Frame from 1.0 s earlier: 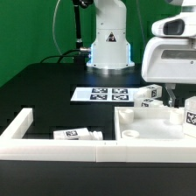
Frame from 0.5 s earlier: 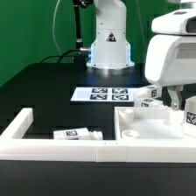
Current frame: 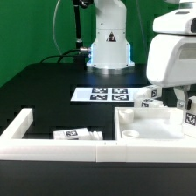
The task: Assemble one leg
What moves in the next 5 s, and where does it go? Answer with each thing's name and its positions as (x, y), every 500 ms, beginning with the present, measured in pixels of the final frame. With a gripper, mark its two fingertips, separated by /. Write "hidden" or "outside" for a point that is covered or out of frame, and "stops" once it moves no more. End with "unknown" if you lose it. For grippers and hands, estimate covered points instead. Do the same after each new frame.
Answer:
white square tabletop: (158, 127) (155, 127) (155, 127) (155, 127) (155, 127) (155, 127) (155, 127) (155, 127) (154, 127) (156, 127) (157, 127)
gripper: (188, 108)/outside (186, 107)/outside (184, 107)/outside (184, 107)/outside (174, 106)/outside (173, 108)/outside (178, 110)/outside (181, 110)/outside (184, 109)/outside (184, 107)/outside (187, 107)/outside

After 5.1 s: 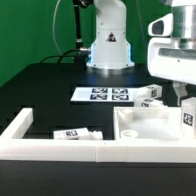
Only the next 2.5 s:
gripper: (186, 106)/outside (175, 104)/outside (175, 107)/outside (179, 109)/outside (185, 109)/outside (186, 108)/outside

